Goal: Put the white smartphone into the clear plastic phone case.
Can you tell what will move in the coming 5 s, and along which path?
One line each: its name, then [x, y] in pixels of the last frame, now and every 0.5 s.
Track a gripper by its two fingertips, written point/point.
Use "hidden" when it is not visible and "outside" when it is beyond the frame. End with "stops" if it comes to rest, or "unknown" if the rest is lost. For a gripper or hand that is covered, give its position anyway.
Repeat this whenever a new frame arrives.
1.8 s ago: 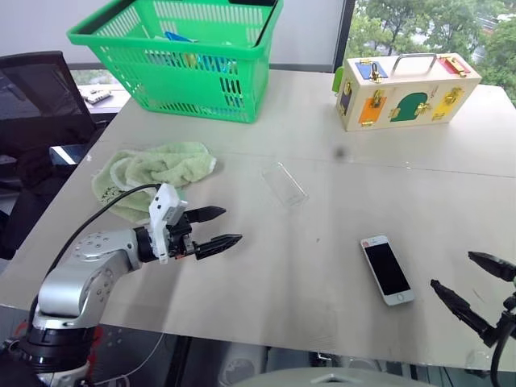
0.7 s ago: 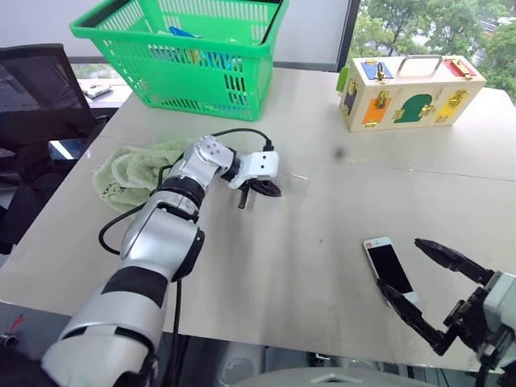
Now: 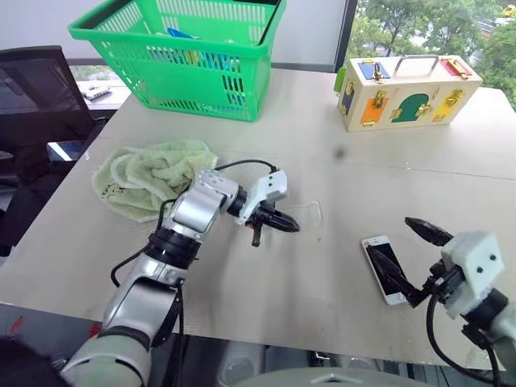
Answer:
clear plastic phone case: [293, 217] [302, 228] [311, 236] [316, 237] [315, 237] [312, 237] [314, 239] [316, 239] [314, 239] [312, 239] [310, 236]
white smartphone: [389, 270] [390, 270] [390, 269] [388, 268] [387, 267] [382, 251] [349, 233] [328, 234] [325, 240] [323, 239] [321, 236]
left gripper: [300, 230]/[297, 225] [309, 242]/[307, 237] [320, 250]/[319, 234] [313, 252]/[313, 216] [287, 254]/[290, 212] [282, 251]/[280, 210] [265, 258]/[260, 219] [258, 263]/[251, 225] [261, 262]/[255, 223] stops
right gripper: [368, 248]/[405, 219] [391, 250]/[410, 214] [403, 245]/[417, 209] [387, 248]/[413, 223] [368, 266]/[399, 252] [364, 257]/[388, 240] [340, 247]/[350, 220] [323, 249]/[327, 218] [321, 254]/[325, 224] [318, 254]/[322, 223] [316, 251]/[320, 221]

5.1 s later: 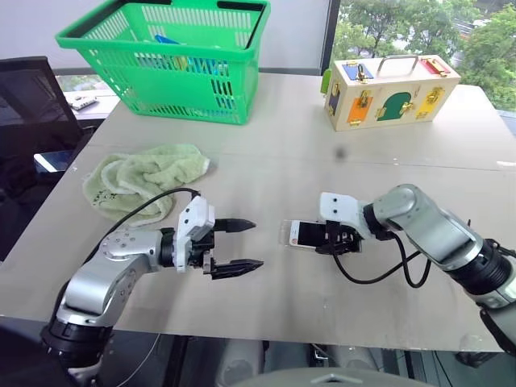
clear plastic phone case: [310, 235] [307, 236] [307, 238] [311, 239] [303, 239] [306, 239] [308, 238] [304, 235] [299, 231] [300, 232] [305, 233]
white smartphone: [321, 235] [317, 236] [317, 237] [319, 239] [310, 240] [312, 239] [314, 237] [306, 234] [300, 231] [301, 232] [305, 232]
left gripper: [264, 263]/[256, 225] [265, 263]/[257, 226] [266, 264]/[258, 227] [267, 266]/[259, 229] [269, 263]/[262, 227] [263, 251]/[260, 234] [261, 241]/[259, 236] [269, 237]/[268, 234] [268, 235]/[267, 232] [273, 233]/[272, 230] [279, 237]/[278, 233]
right gripper: [315, 250]/[319, 220] [311, 250]/[316, 220] [312, 251]/[315, 222] [314, 254]/[318, 224] [305, 257]/[311, 223] [317, 241]/[320, 222] [348, 240]/[350, 235] [339, 240]/[340, 237] [331, 233]/[331, 230] [328, 231]/[329, 228] [323, 229]/[324, 226]

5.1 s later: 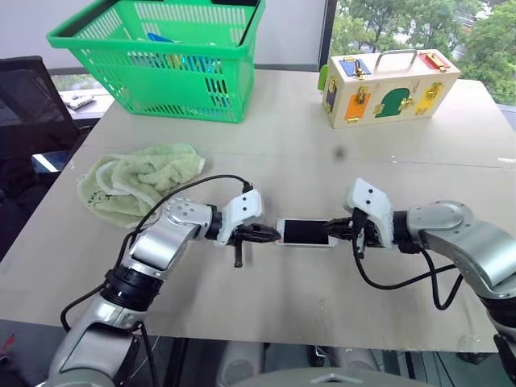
clear plastic phone case: [306, 233] [305, 233] [300, 232] [297, 231] [315, 232] [336, 237] [331, 236] [331, 236] [329, 237] [329, 239] [328, 241]
white smartphone: [306, 232] [305, 232] [301, 231] [298, 230] [315, 231] [336, 236] [331, 235] [331, 235] [329, 236] [329, 238] [328, 240]
left gripper: [281, 238]/[279, 234] [291, 222]/[289, 218] [278, 225]/[276, 222] [267, 227]/[266, 225] [284, 229]/[283, 227] [303, 236]/[302, 233] [321, 232]/[318, 228] [325, 235]/[323, 231] [324, 239]/[321, 235] stops
right gripper: [322, 229]/[323, 226] [340, 232]/[341, 229] [333, 235]/[334, 232] [327, 236]/[327, 233] [345, 236]/[346, 233] [367, 239]/[368, 236] [369, 220]/[370, 218] [355, 223]/[355, 221] [348, 227]/[348, 224] [346, 231]/[347, 228] [345, 237]/[346, 233]

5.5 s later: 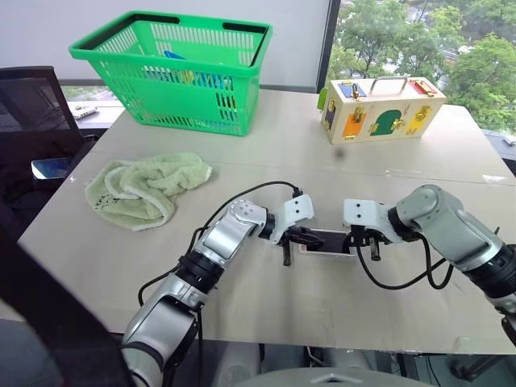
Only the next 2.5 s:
clear plastic phone case: [327, 244] [323, 246] [322, 235] [330, 221] stops
white smartphone: [327, 243] [323, 245] [322, 234] [330, 221] stops
left gripper: [324, 243]/[322, 239] [321, 247]/[319, 243] [321, 227]/[312, 215] [319, 194]/[300, 173] [299, 183]/[276, 163] [268, 221]/[249, 194]
right gripper: [344, 242]/[345, 239] [340, 243]/[341, 240] [333, 232]/[343, 220] [335, 218]/[361, 194] [371, 226]/[402, 205] [412, 262]/[446, 239]

